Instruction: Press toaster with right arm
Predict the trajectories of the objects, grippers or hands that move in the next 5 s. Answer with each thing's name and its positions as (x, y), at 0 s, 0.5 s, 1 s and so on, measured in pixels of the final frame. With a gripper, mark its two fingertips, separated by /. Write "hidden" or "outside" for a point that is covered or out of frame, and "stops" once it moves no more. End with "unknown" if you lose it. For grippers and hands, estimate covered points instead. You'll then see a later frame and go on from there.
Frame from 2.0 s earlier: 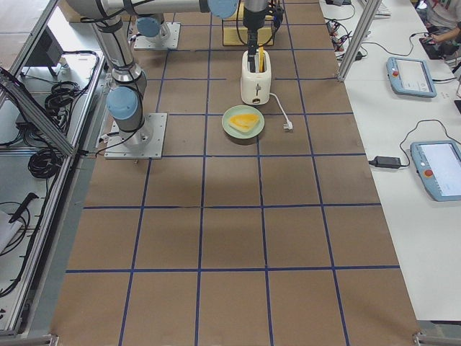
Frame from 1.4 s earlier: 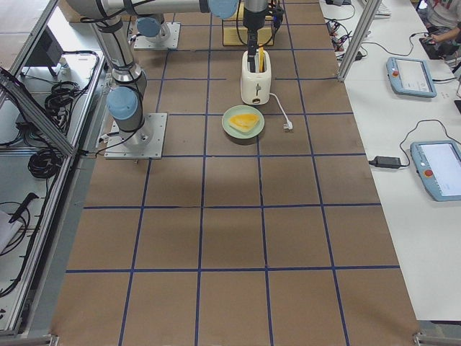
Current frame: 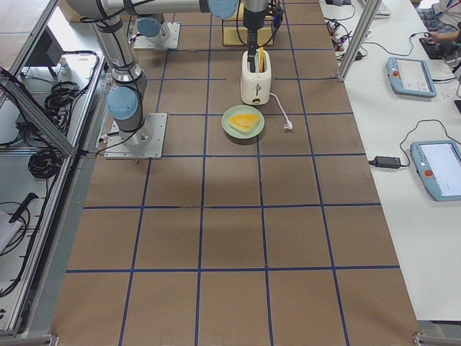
black robot gripper: (251, 58)/(251, 56) (255, 57)/(255, 55) (259, 55)/(258, 54) (264, 54)/(263, 54) (269, 56)/(268, 56) (267, 65)/(266, 65) (265, 75)/(263, 75) (263, 81)/(261, 81) (261, 85)/(259, 85) (259, 90)/(258, 90) (259, 92)/(257, 92)

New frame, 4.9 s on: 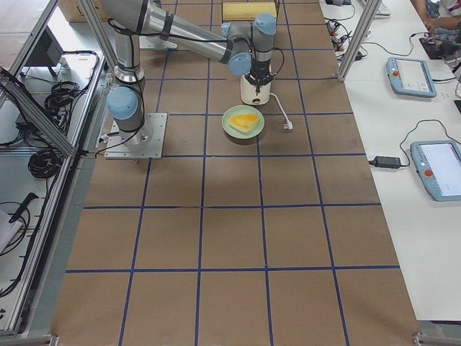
black robot gripper: (259, 92)/(257, 92) (258, 94)/(257, 94) (258, 96)/(257, 96) (257, 91)/(255, 91) (254, 77)/(253, 77) (252, 63)/(251, 62) (250, 61)/(249, 60) (249, 59)/(248, 57) stops

